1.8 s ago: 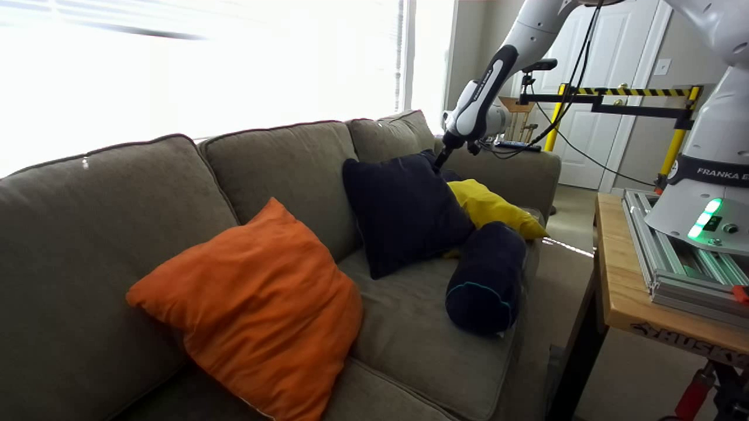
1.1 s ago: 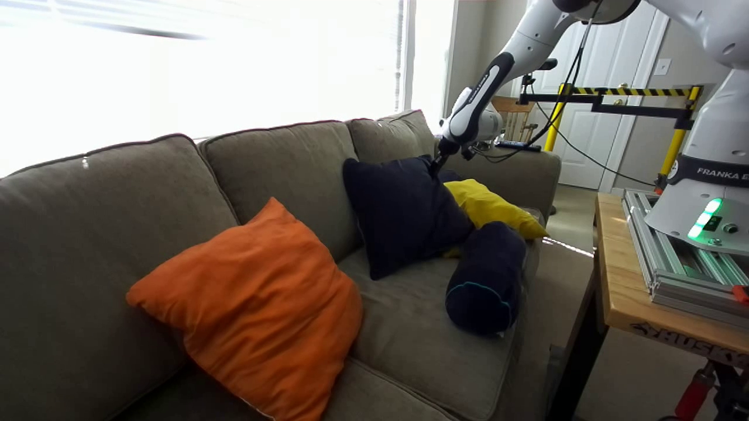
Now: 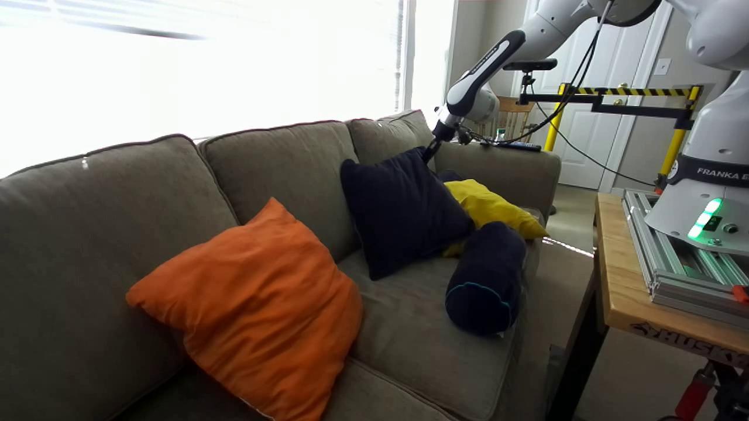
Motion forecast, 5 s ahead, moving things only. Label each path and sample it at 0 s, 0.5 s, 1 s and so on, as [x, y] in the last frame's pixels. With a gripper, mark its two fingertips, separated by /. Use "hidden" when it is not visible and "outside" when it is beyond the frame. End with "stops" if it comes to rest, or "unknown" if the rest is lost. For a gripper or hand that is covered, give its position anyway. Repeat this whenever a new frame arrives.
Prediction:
navy square pillow: [405, 209] [407, 204] [411, 193] [418, 175] [430, 153] [443, 135] [452, 131] [452, 147] [460, 163] [465, 170] [465, 170]
gripper: [424, 166]/[423, 167] [429, 153]/[428, 154] [432, 138]/[432, 139] [434, 118]/[434, 120] [443, 94]/[443, 96] [456, 76]/[455, 78] [467, 71]/[466, 72] [471, 78]/[469, 81] [468, 62]/[462, 75] [443, 71]/[435, 88] [420, 93]/[412, 107]

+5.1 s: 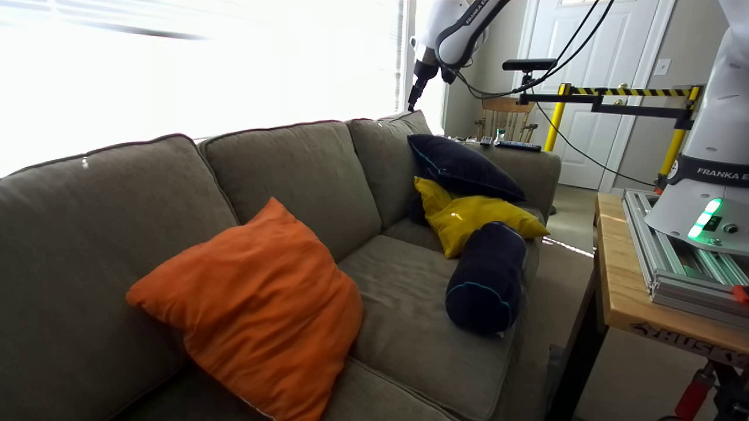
gripper: [419, 96]/[411, 109] [423, 120]/[419, 132] [430, 143]/[427, 155] [431, 154]/[429, 165] [435, 163]/[430, 175] [436, 189]/[427, 203] [454, 195]/[446, 213] [458, 202]/[451, 222] [459, 208]/[453, 227] [453, 216]/[450, 225] [446, 221]/[446, 221]

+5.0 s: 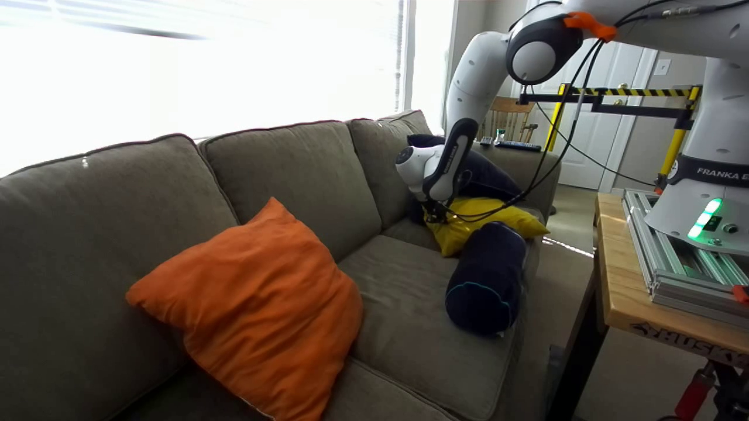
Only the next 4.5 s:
navy square pillow: [465, 172] [464, 173] [457, 175] [451, 176] [448, 180] [445, 187] stops
yellow pillow: [476, 222] [469, 219] [445, 210] [419, 199] [391, 187] [361, 175] [367, 196] [379, 216] stops
navy bolster with teal piping: [487, 277] [487, 277] [483, 277] [475, 278] [461, 280] [442, 284] stops
gripper: [446, 221]/[446, 221] [428, 204]/[427, 204] [407, 178]/[407, 179] [388, 153]/[388, 154] [368, 128]/[367, 129] [342, 104]/[342, 105] [342, 104]/[337, 107] [347, 96]/[332, 105] [348, 104]/[329, 112] [380, 114]/[364, 120]

